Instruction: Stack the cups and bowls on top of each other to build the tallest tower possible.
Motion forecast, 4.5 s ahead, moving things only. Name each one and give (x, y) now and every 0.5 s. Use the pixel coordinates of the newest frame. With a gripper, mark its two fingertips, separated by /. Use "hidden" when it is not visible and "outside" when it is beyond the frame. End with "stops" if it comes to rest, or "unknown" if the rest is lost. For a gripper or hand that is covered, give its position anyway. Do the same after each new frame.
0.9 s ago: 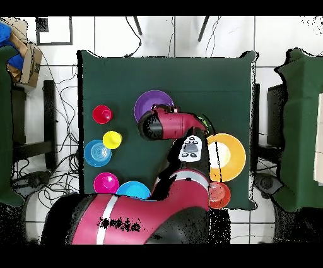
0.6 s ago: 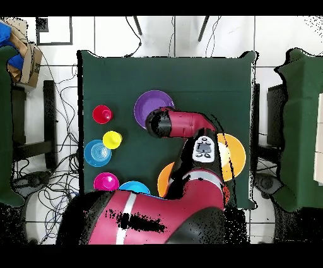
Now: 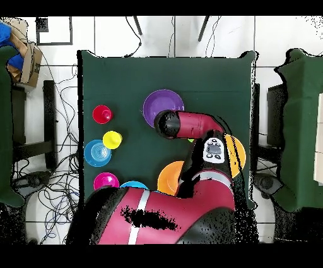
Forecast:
gripper: (175, 117)/(184, 120) (176, 114)/(184, 116) (175, 113)/(183, 115) (174, 111)/(183, 113) (174, 111)/(183, 113) (174, 111)/(183, 113) (176, 109)/(181, 110) stops

